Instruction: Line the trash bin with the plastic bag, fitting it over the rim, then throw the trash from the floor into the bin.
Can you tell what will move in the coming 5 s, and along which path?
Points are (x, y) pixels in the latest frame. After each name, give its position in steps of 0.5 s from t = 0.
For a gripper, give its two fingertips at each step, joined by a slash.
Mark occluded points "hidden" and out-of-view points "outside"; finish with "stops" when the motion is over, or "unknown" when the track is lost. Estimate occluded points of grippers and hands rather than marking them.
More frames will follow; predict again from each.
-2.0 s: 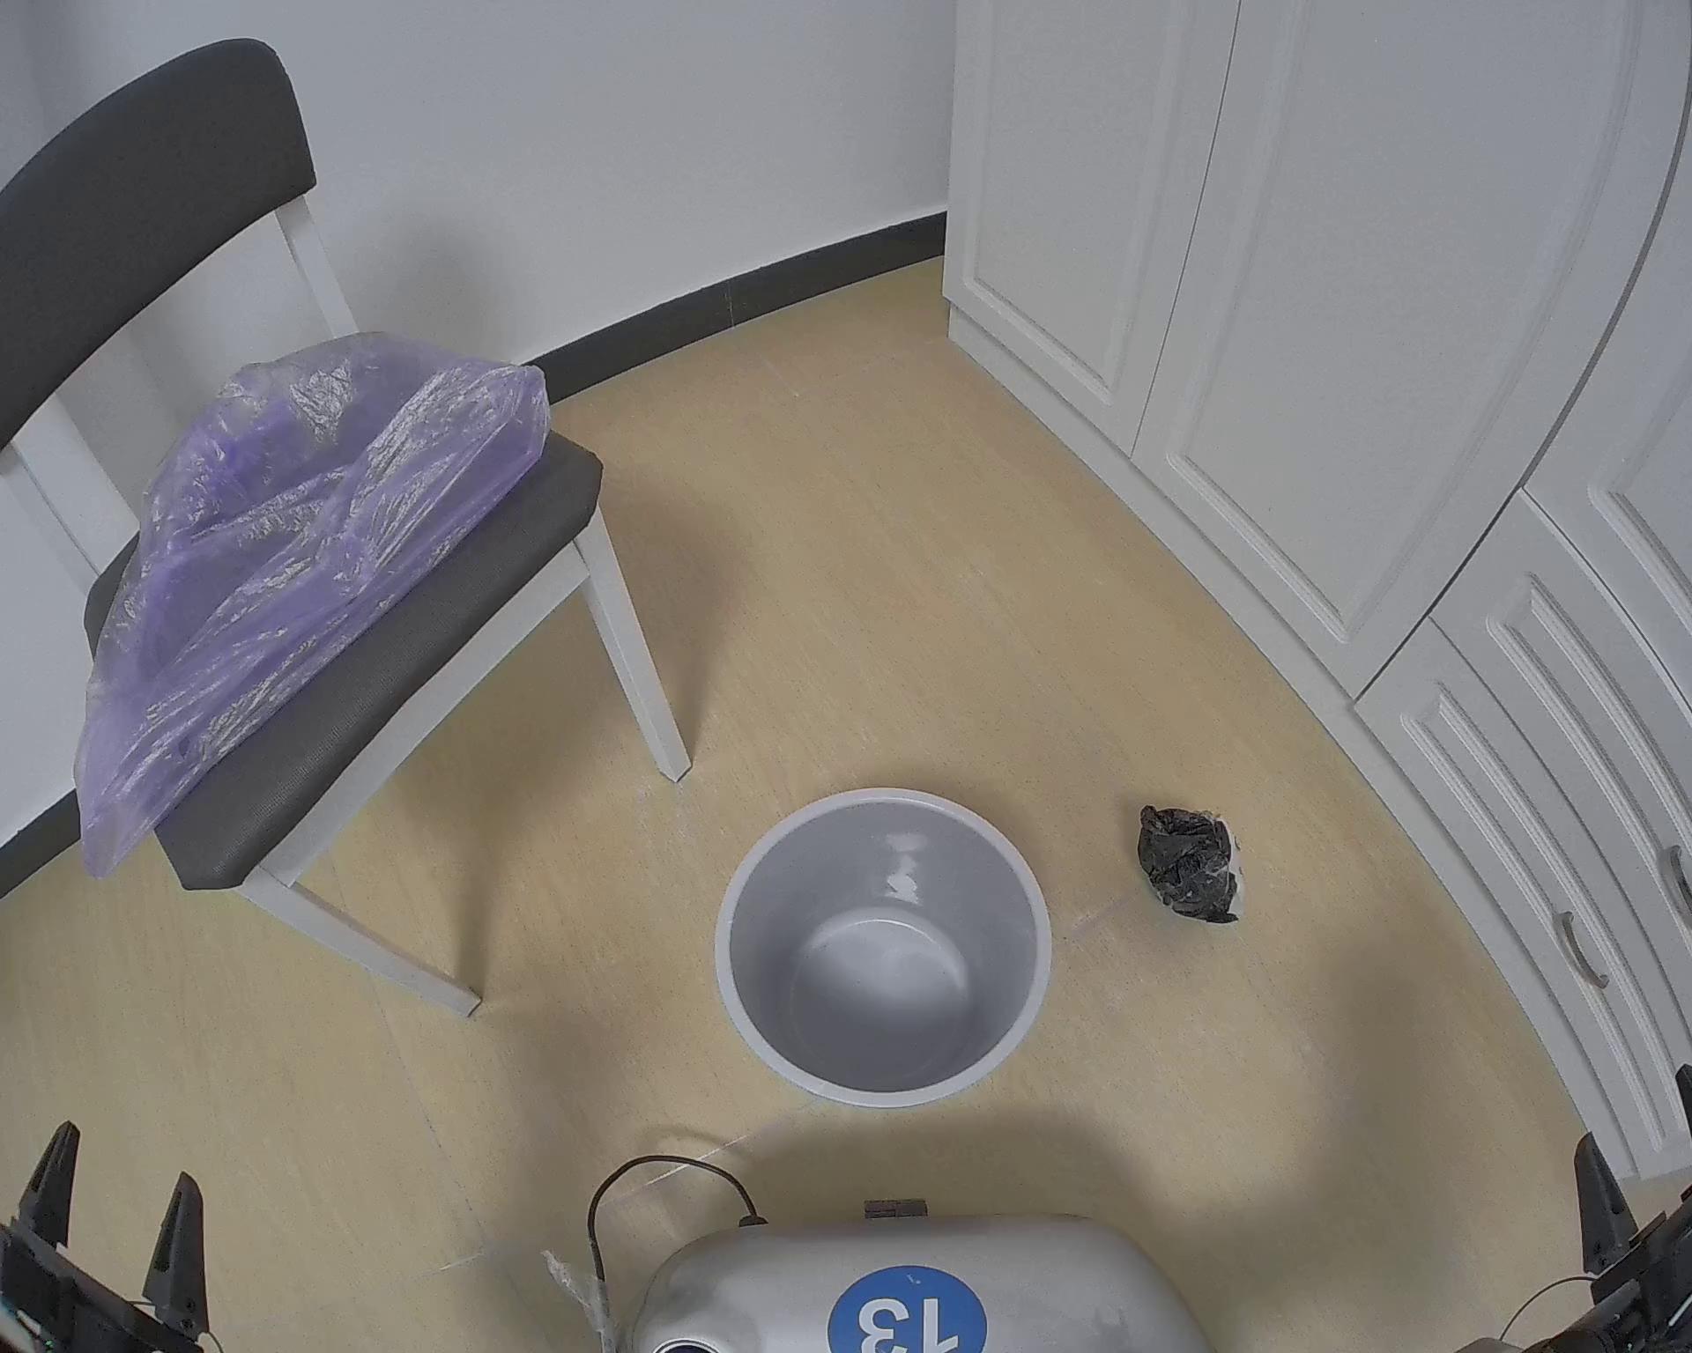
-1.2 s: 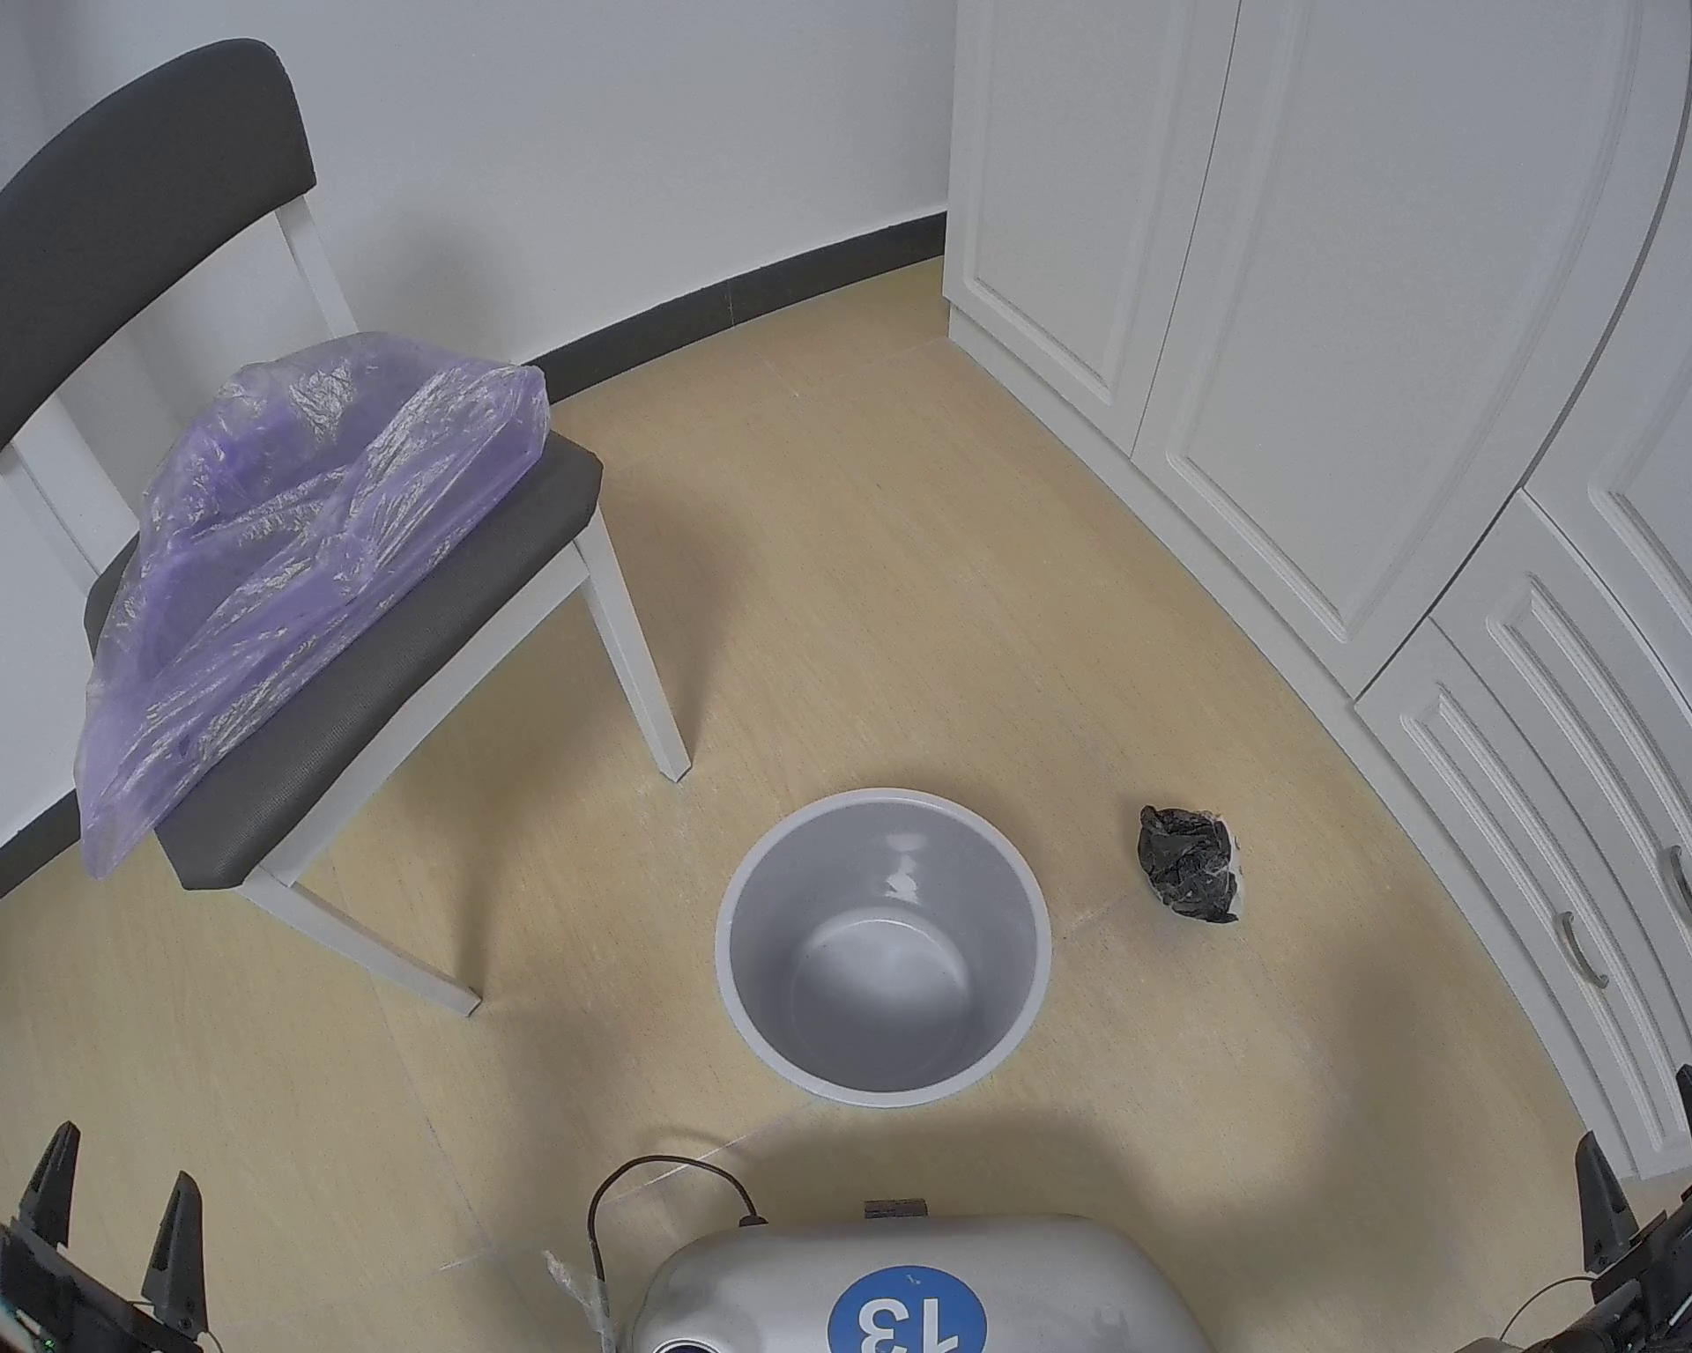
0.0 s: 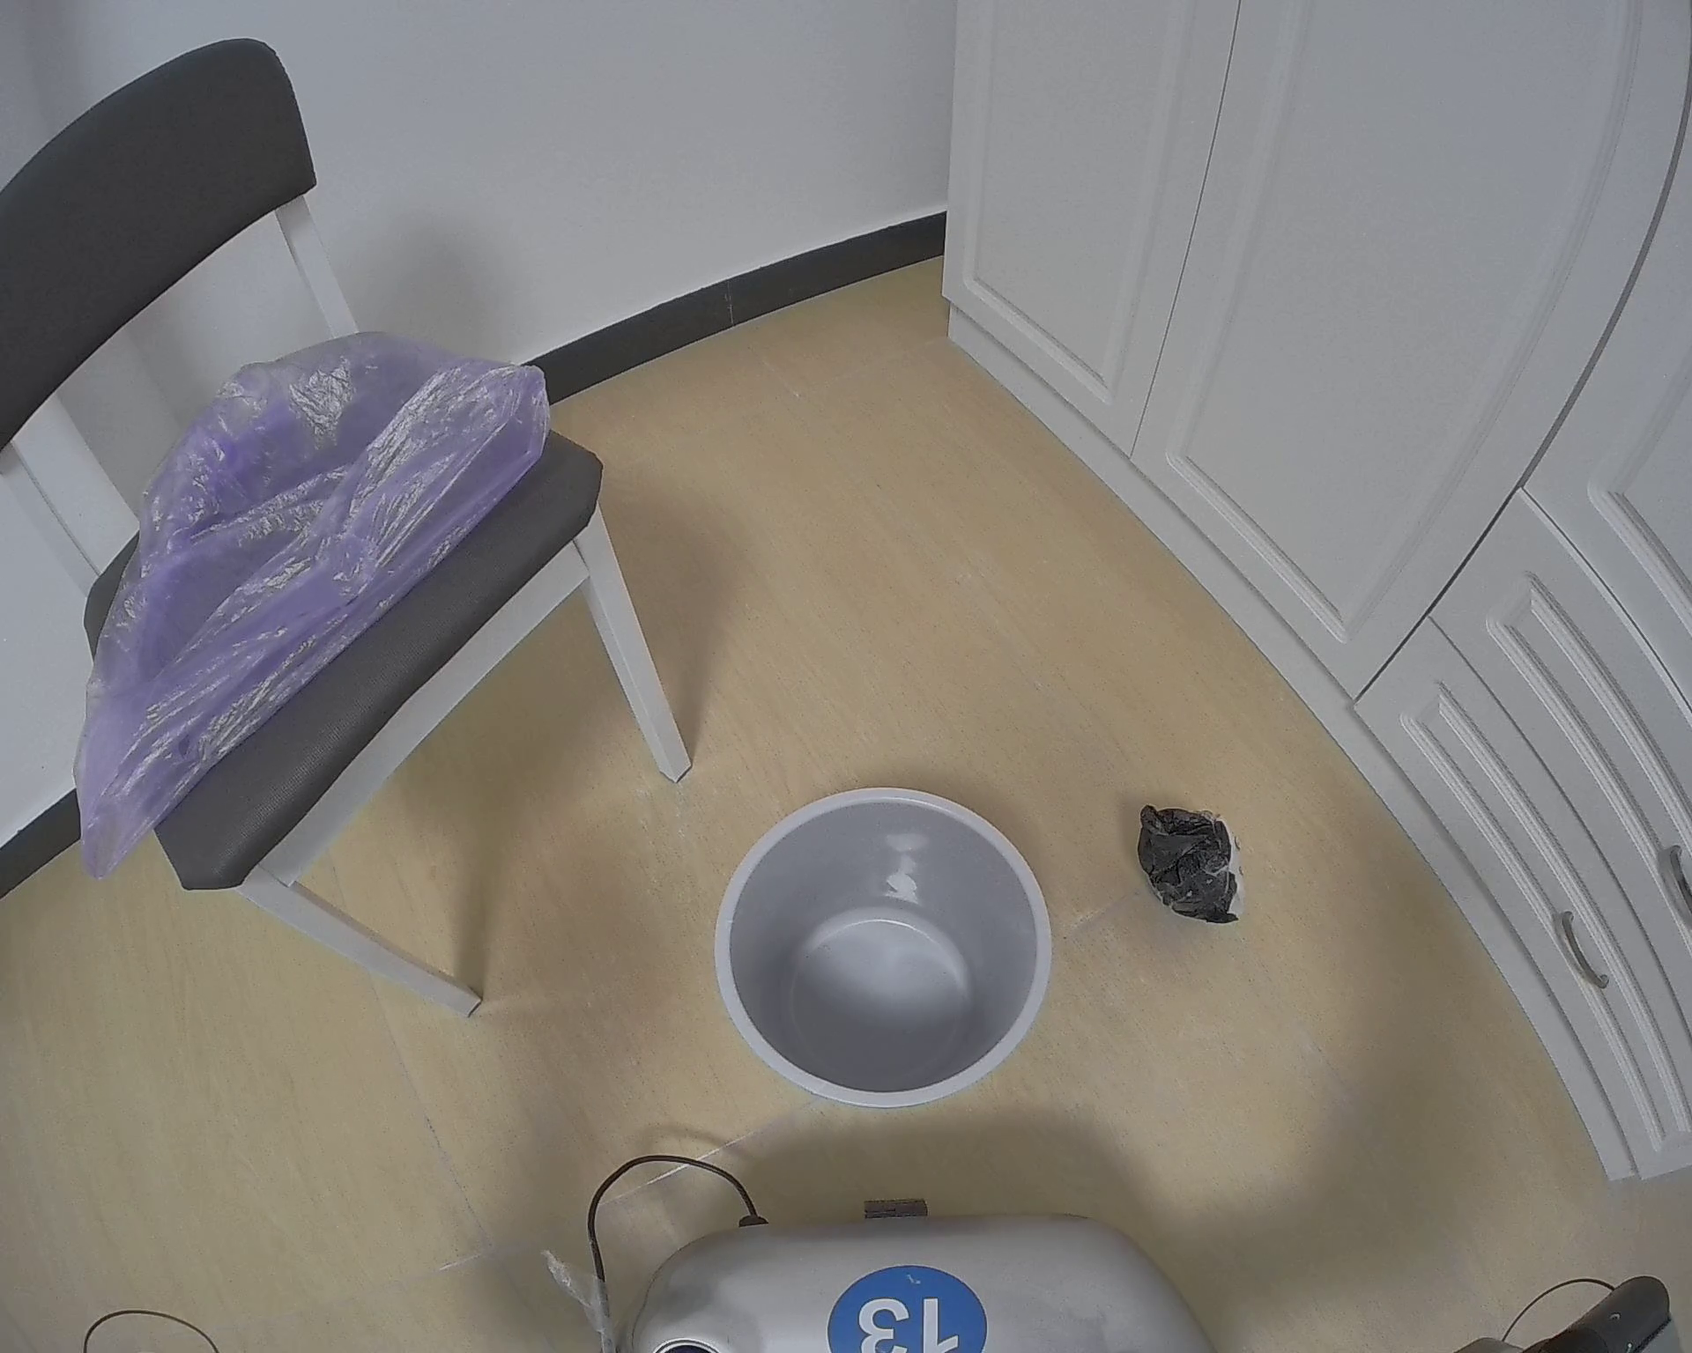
purple plastic bag: (296, 544) (296, 544) (296, 544) (296, 544) (296, 544) (293, 542) (295, 538) (304, 528) (352, 487) (396, 441) (426, 441)
robot's left gripper: outside outside/(15, 843) outside/(53, 851) outside/(88, 897) outside/(101, 889) (2, 773)/(102, 850) (54, 783)/(63, 790) (69, 708)/(75, 712) (133, 517)/(140, 520) (162, 353)/(169, 354) (164, 303)/(171, 304)
robot's right gripper: outside outside outside outside outside (1685, 661)/outside (1680, 662)/outside (1662, 607)/outside (1506, 560)/(1596, 594) (1250, 630)/(1391, 629) (1042, 594)/(1206, 609)

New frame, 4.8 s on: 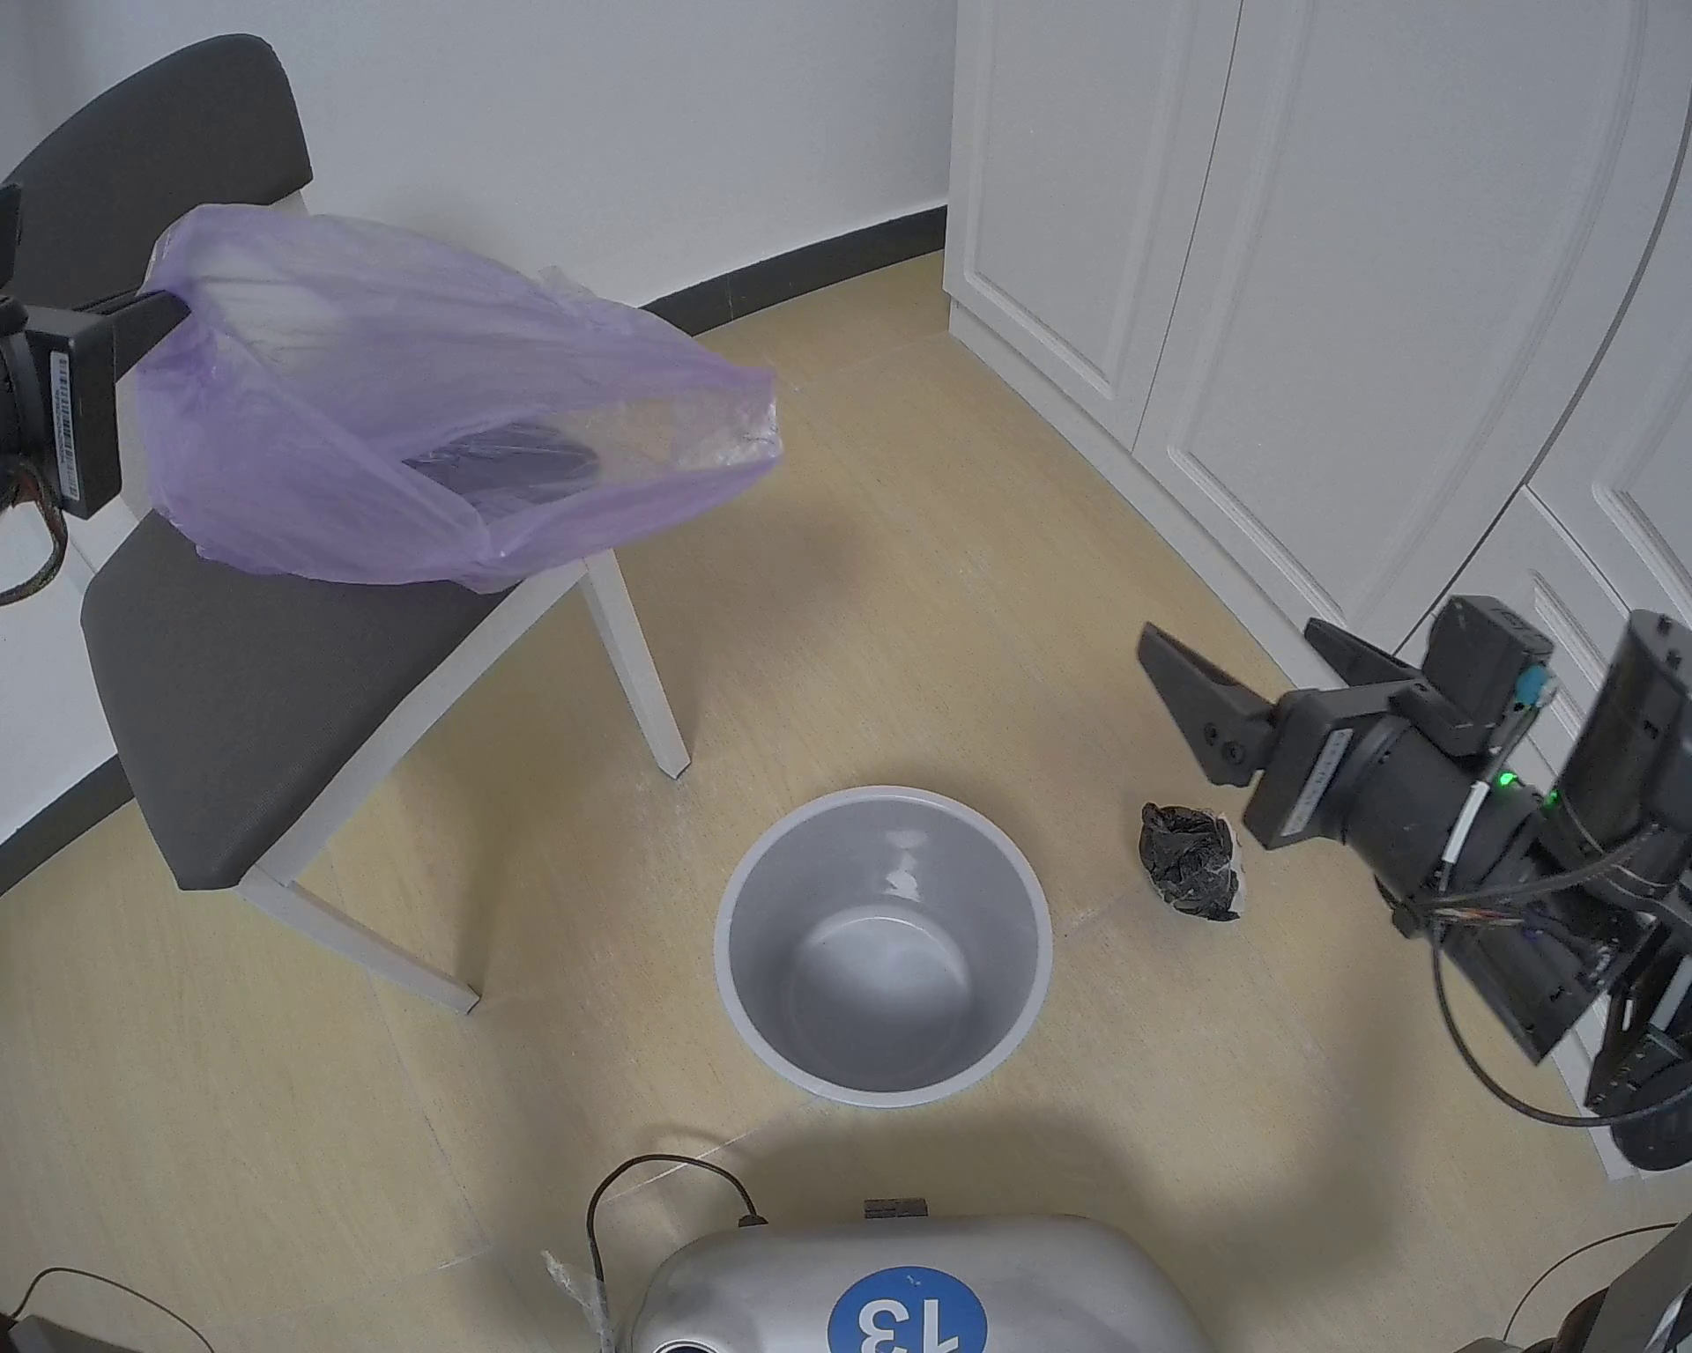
purple plastic bag: (415, 412) (441, 484) (423, 539) (410, 556) (397, 573) (387, 586) (387, 586) (422, 599) (529, 733) (661, 830) (793, 927)
robot's left gripper: (164, 315)/(171, 316) (153, 287)/(161, 288) (143, 268)/(149, 269) (125, 261)/(131, 262) (112, 258)/(118, 258) (110, 254)/(116, 255) (110, 256)/(116, 257) (116, 274)/(122, 275) (243, 645)/(251, 652) (471, 913)/(479, 921) (701, 892)/(710, 899)
robot's right gripper: (1121, 626)/(1281, 625) (908, 660)/(1073, 674) (785, 714)/(940, 729) (721, 799)/(878, 802) (723, 790)/(877, 796) (720, 804)/(873, 808) (719, 824)/(871, 826) (800, 828)/(807, 828) (951, 879)/(958, 878) (1012, 896)/(1020, 893) (935, 849)/(943, 846)

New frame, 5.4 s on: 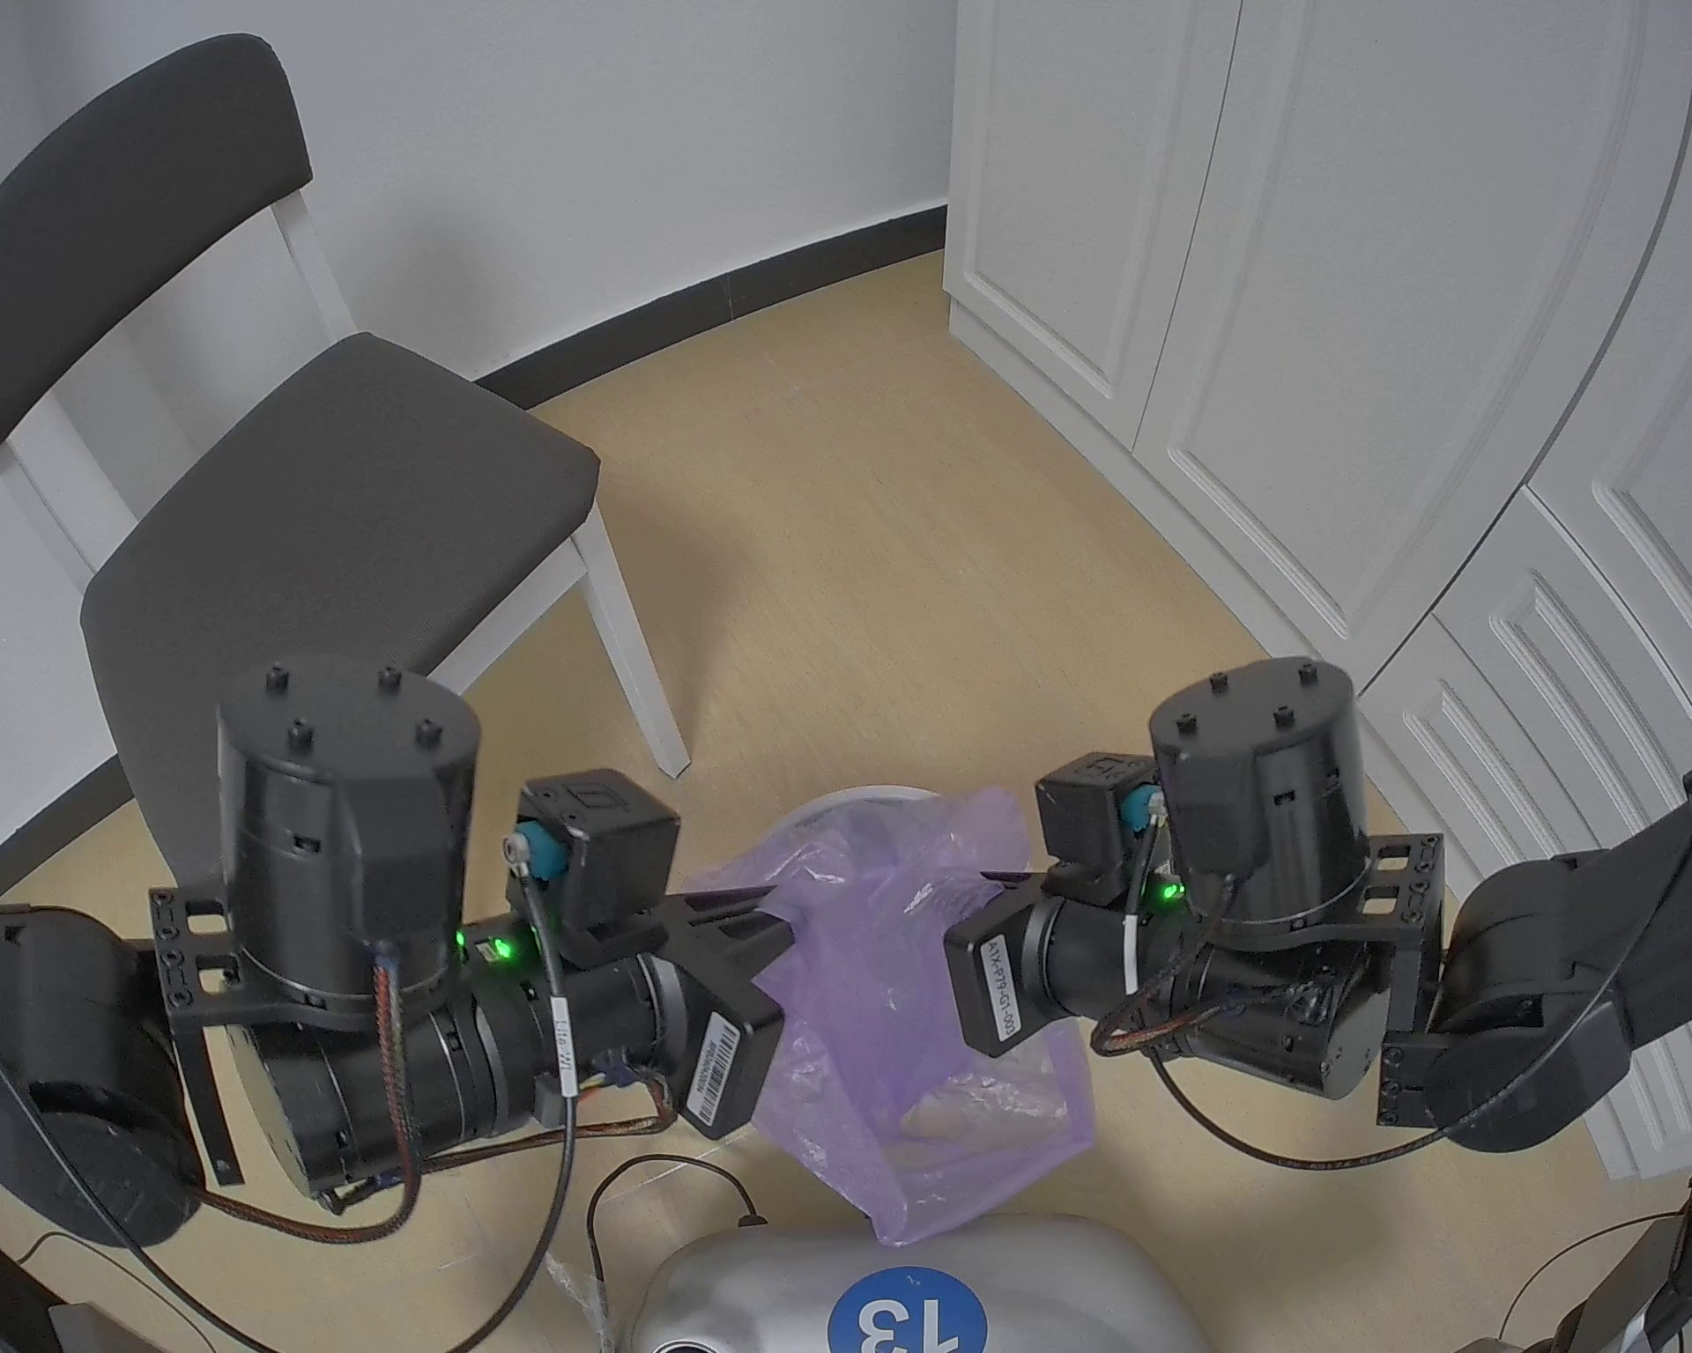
purple plastic bag: (899, 1004) (921, 1005) (943, 1006) (957, 1006) (965, 1004) (965, 1004) (925, 988) (921, 966) (917, 979) (901, 1019) (896, 1034)
robot's left gripper: (789, 935)/(798, 942) (854, 907)/(863, 912) (920, 832)/(929, 836) (957, 798)/(965, 802) (985, 805)/(992, 807) (940, 786)/(946, 788) (810, 805)/(816, 807) (731, 855)/(737, 857) (674, 917)/(680, 918) (639, 993)/(646, 995) (630, 1060)/(636, 1062)
robot's right gripper: (928, 900)/(936, 896) (944, 919)/(951, 916) (1063, 922)/(1069, 919) (1108, 942)/(1113, 940) (1117, 965)/(1123, 962) (1110, 998)/(1116, 995) (1093, 920)/(1098, 918) (1089, 836)/(1094, 834) (1097, 824)/(1102, 822) (1150, 928)/(1155, 924) (1168, 983)/(1172, 980)

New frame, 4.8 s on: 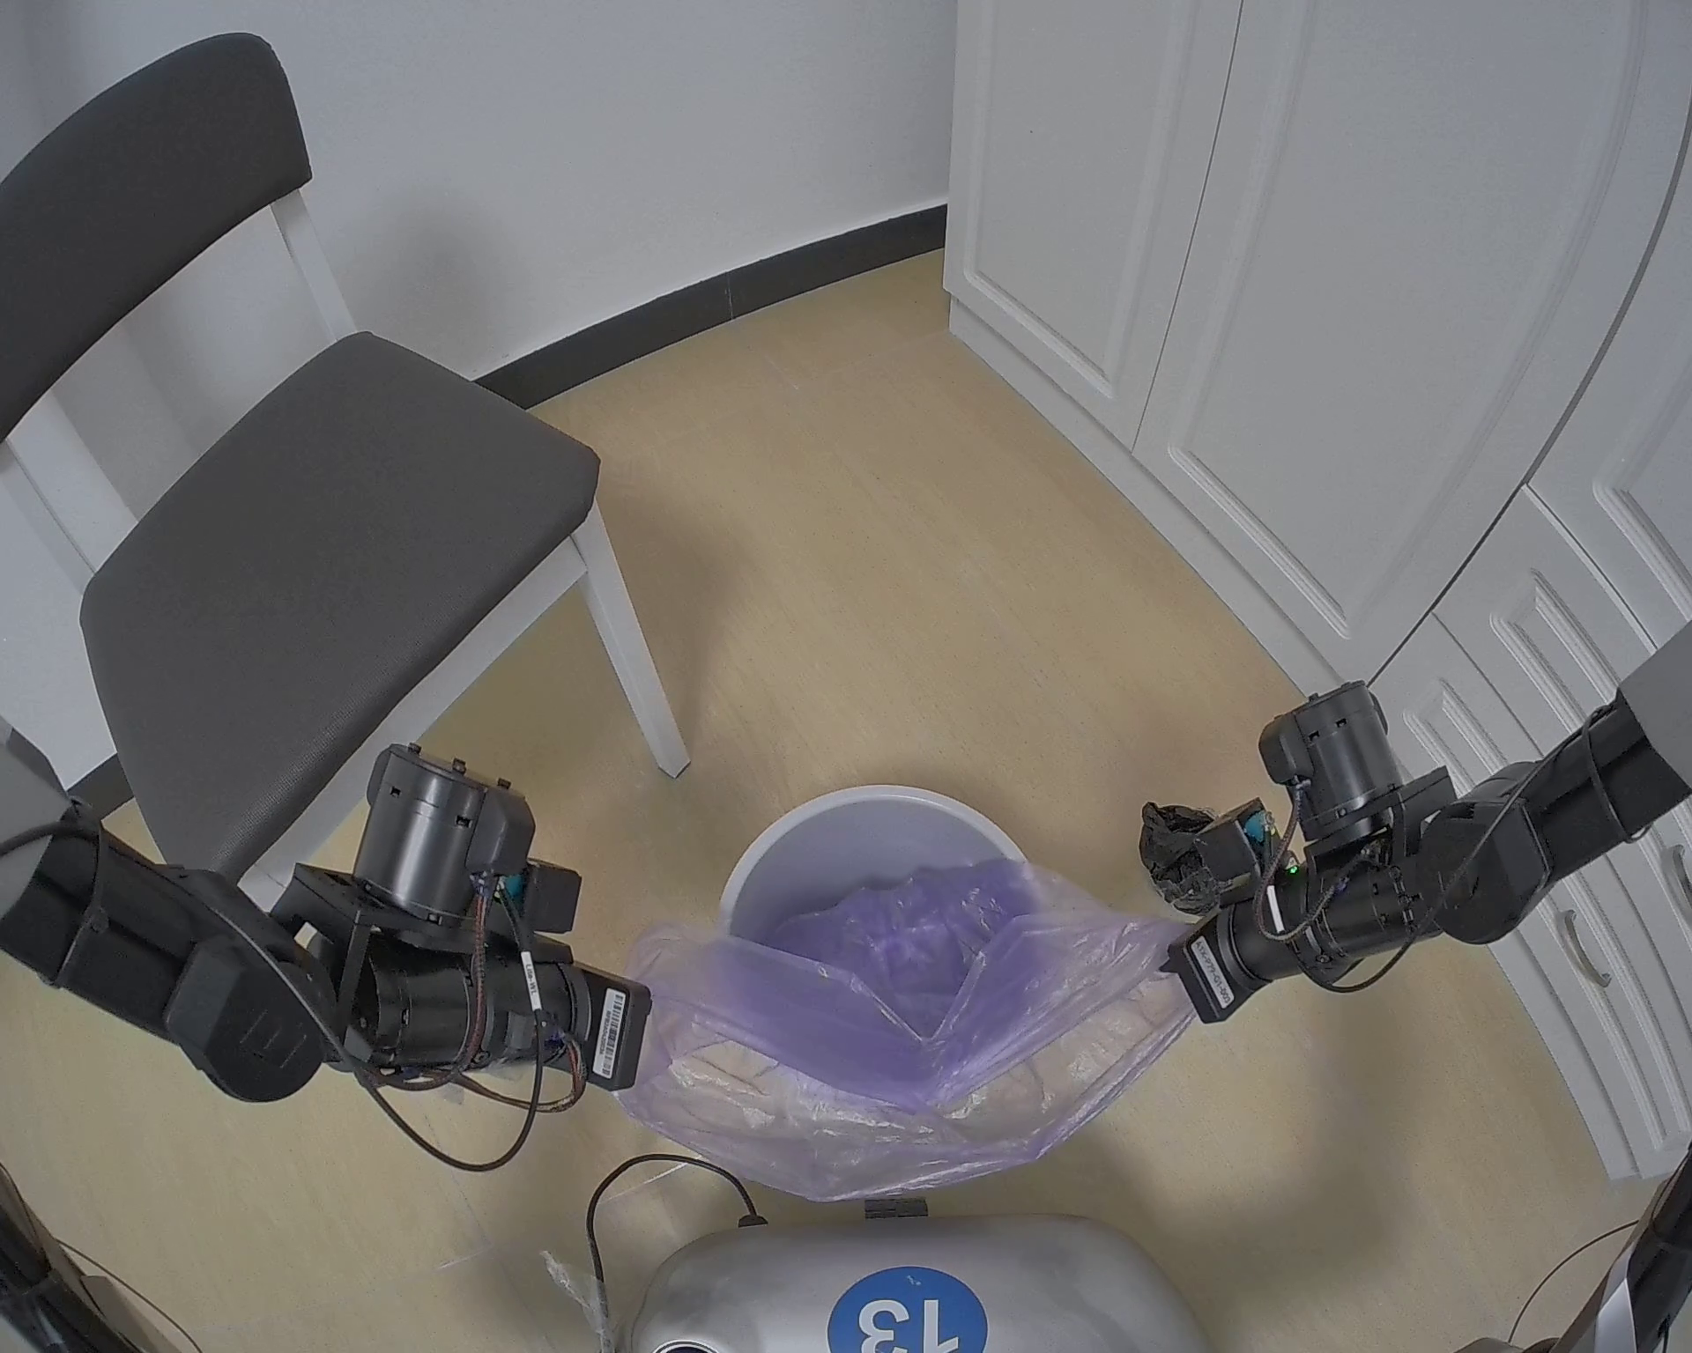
purple plastic bag: (896, 1031) (897, 1036) (902, 1017) (909, 1019) (912, 1024) (909, 1021) (906, 1019) (904, 1018) (901, 1016) (897, 1015) (897, 987)
robot's left gripper: (632, 1029)/(638, 1031) (646, 1053)/(653, 1056) (675, 958)/(682, 959) (705, 960)/(711, 962) (718, 941)/(724, 943) (712, 909)/(718, 911) (705, 905)/(727, 910) (629, 896)/(754, 924) (606, 890)/(730, 916) stops
robot's right gripper: (1160, 965)/(1165, 961) (1149, 964)/(1154, 961) (1131, 929)/(1135, 926) (1123, 981)/(1128, 978) (1112, 1035)/(1188, 967) (1001, 1002)/(1112, 898) (826, 1026)/(942, 940) (793, 1044)/(902, 965) (784, 1028)/(892, 953) (832, 978)/(837, 974) (854, 827)/(859, 824)

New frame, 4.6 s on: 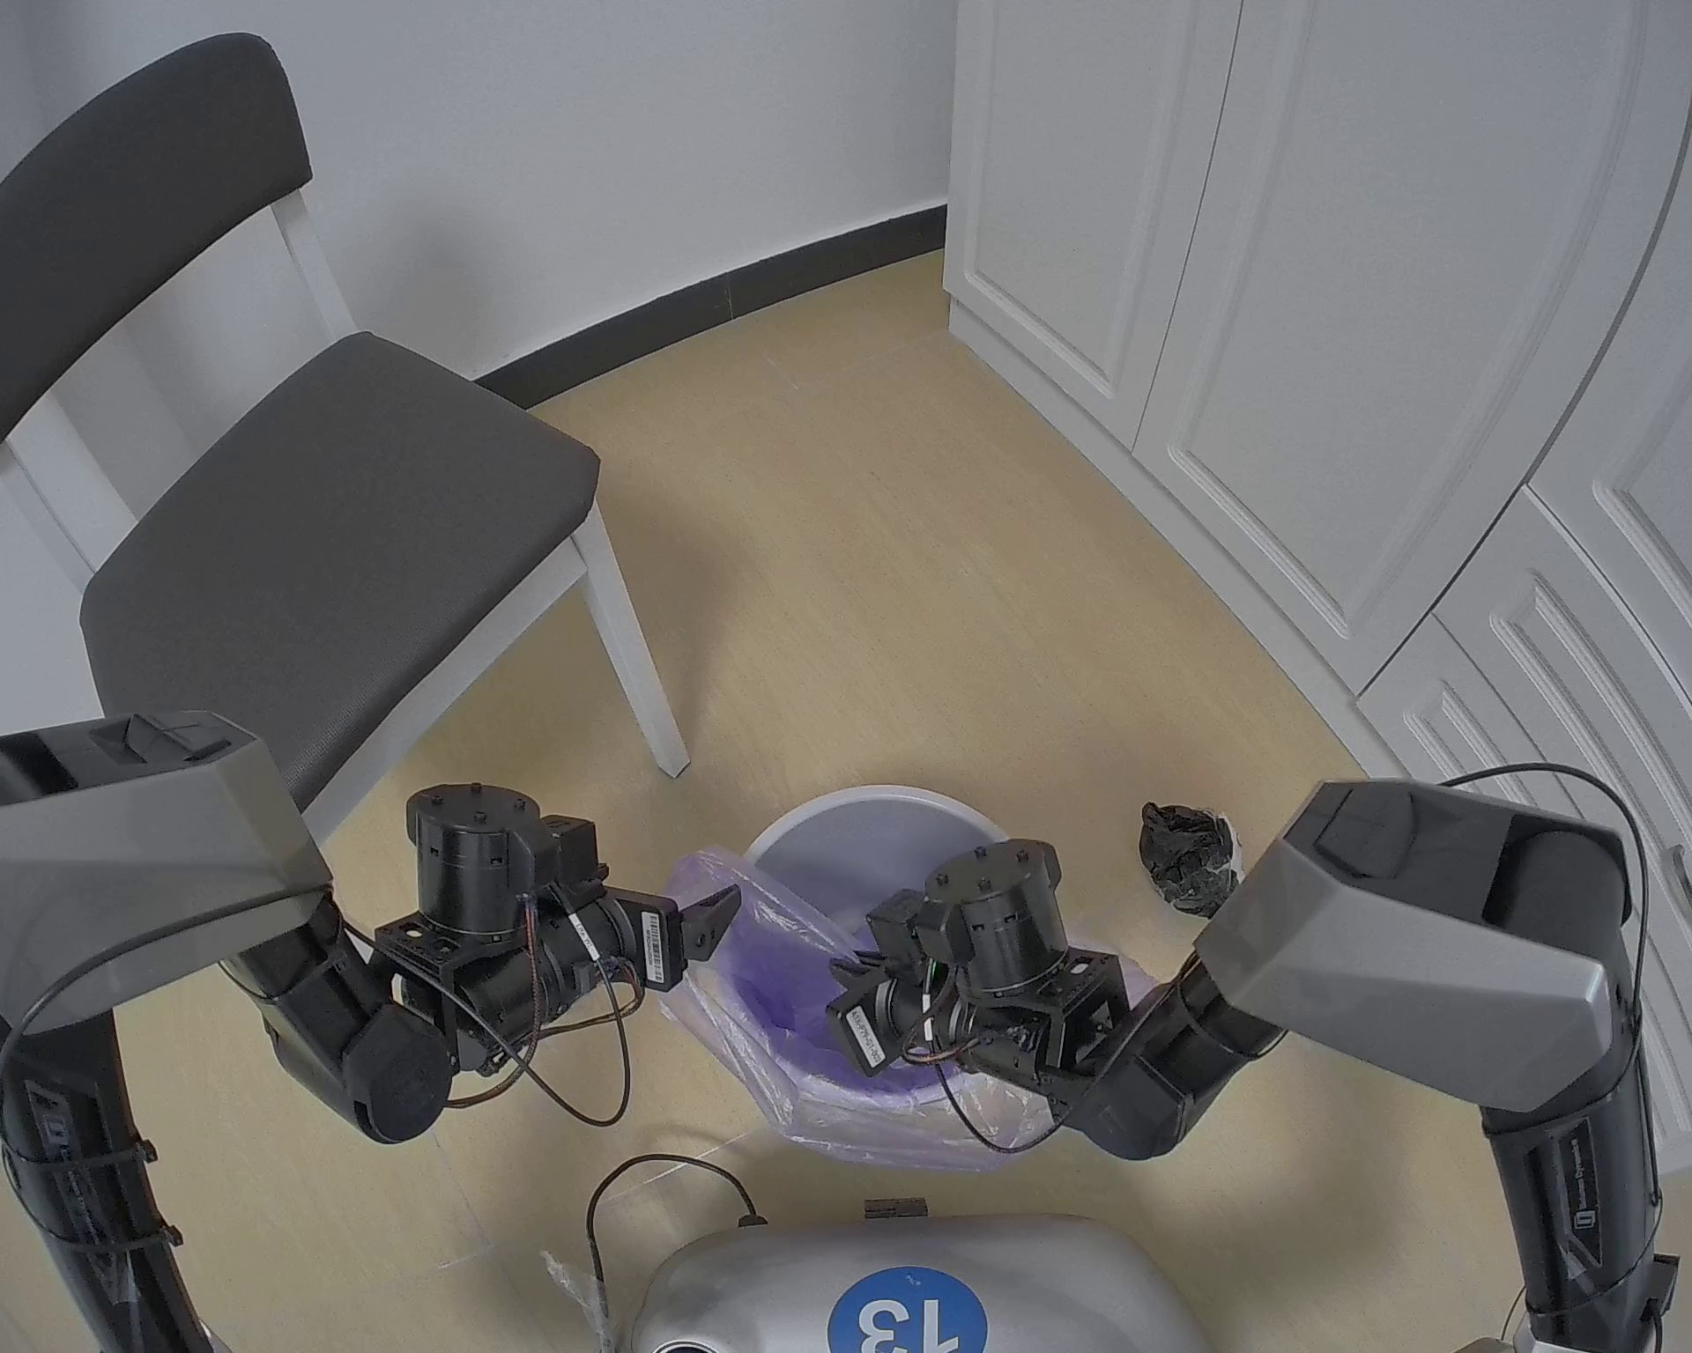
purple plastic bag: (896, 1015) (897, 980) (898, 946) (897, 924) (894, 922) (892, 931) stops
robot's left gripper: (605, 888)/(730, 913) (608, 896)/(737, 927) (612, 882)/(743, 913) (614, 897)/(742, 928) (617, 890)/(746, 920) (625, 880)/(753, 909) (618, 885)/(745, 913) (614, 868)/(739, 894) (607, 834)/(725, 852) (596, 816)/(711, 830) (605, 820)/(718, 833)
robot's right gripper: (837, 965)/(842, 962) (856, 780)/(862, 777) (875, 738)/(880, 735) (898, 709)/(904, 706) (889, 668)/(999, 612) (921, 814)/(1035, 753) (932, 938)/(1046, 866) (1018, 882)/(1023, 879) (1053, 805)/(1059, 802) stops

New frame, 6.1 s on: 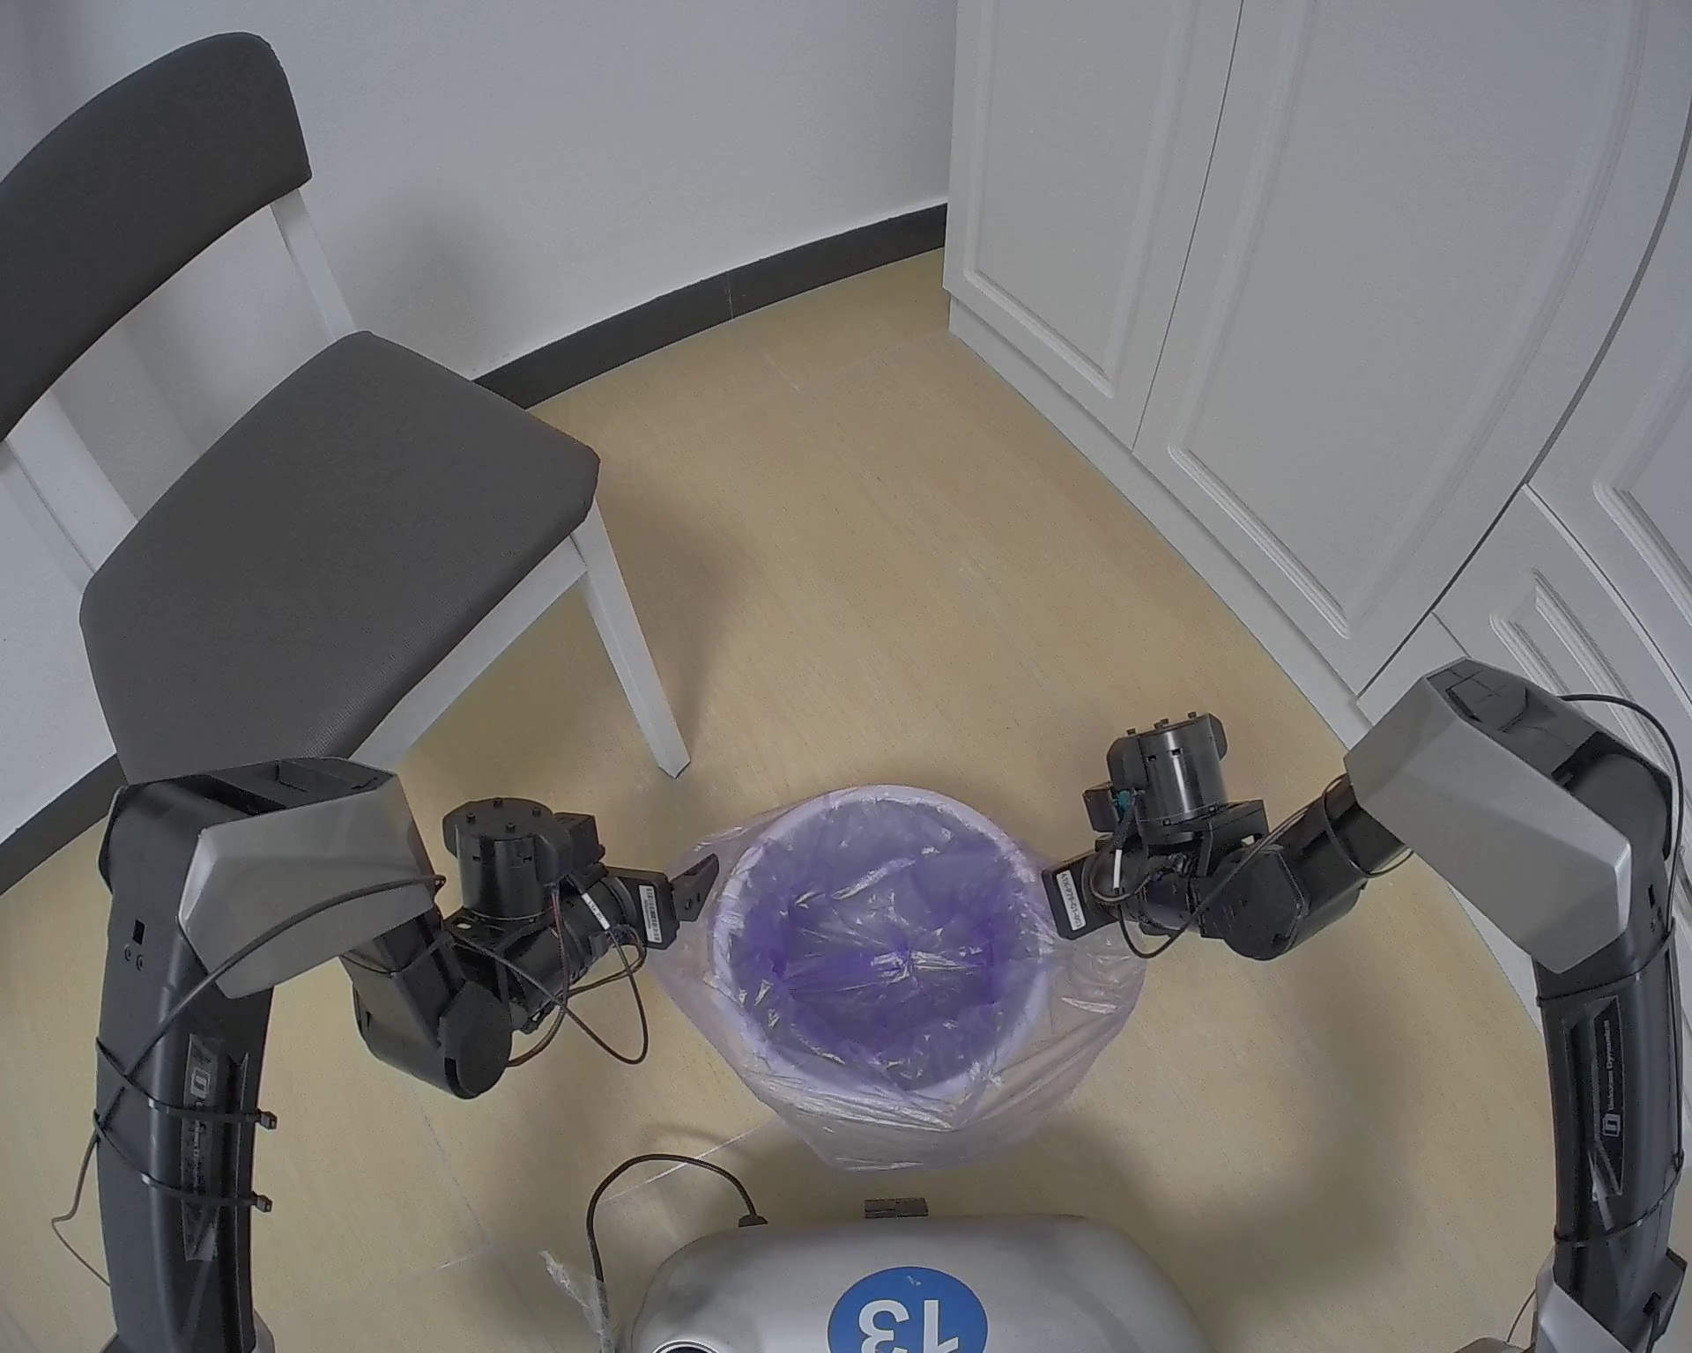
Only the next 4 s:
robot's left gripper: (598, 867)/(706, 880) (582, 852)/(696, 863) (557, 909)/(673, 932) (548, 970)/(660, 1006) (546, 986)/(652, 1022) (552, 977)/(656, 1009) (564, 949)/(669, 980) (541, 972)/(650, 1007) (538, 944)/(650, 981)
robot's right gripper: (1066, 871)/(1071, 869) (1096, 847)/(1109, 842) (1066, 940)/(1174, 888) (1060, 1018)/(1164, 956) (1046, 1021)/(1144, 957) (1046, 974)/(1143, 914) (1053, 919)/(1149, 866) (1082, 953)/(1179, 897) (1080, 890)/(1179, 839)

